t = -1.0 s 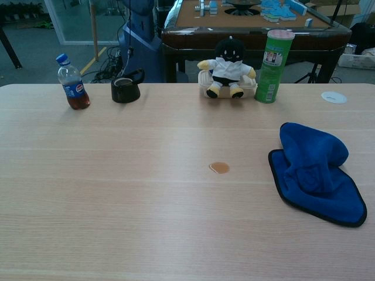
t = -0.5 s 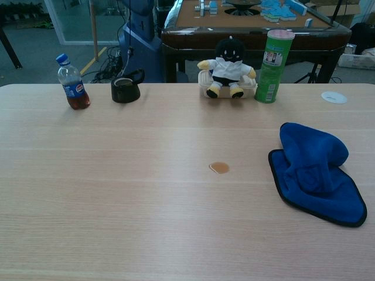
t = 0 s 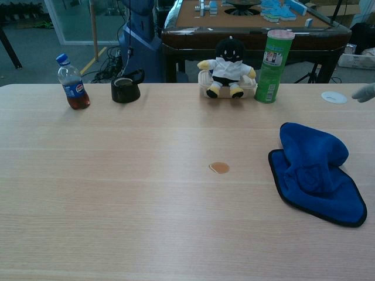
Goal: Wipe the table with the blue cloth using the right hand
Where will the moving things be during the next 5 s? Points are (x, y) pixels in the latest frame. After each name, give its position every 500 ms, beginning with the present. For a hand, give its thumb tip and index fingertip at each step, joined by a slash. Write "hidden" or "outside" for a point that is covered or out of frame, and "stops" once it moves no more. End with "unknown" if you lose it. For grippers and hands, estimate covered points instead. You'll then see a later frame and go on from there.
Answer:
blue cloth: (316, 175) (316, 175) (315, 178) (311, 176) (253, 142) (228, 152) (226, 162) (226, 165) (235, 160) (235, 155) (226, 163)
right robot hand: (374, 148)/(353, 97) (342, 172)/(310, 122) (328, 182)/(301, 152) (306, 136)/(301, 130) (266, 99)/(261, 92) (230, 121)/(228, 114) (213, 158)/(210, 149) (223, 169)/(219, 160) (251, 144)/(248, 137) (236, 134)/(236, 126) (215, 163)/(211, 153)

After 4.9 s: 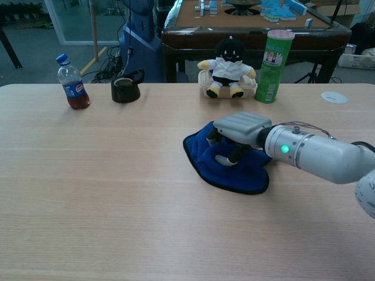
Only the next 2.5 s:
blue cloth: (229, 158) (216, 182) (231, 205) (290, 146) (317, 134) (312, 150)
right robot hand: (215, 157)/(212, 148) (213, 183)/(207, 175) (249, 172)/(241, 166) (309, 103)/(304, 96) (337, 98)/(329, 83) (326, 119)/(302, 70)

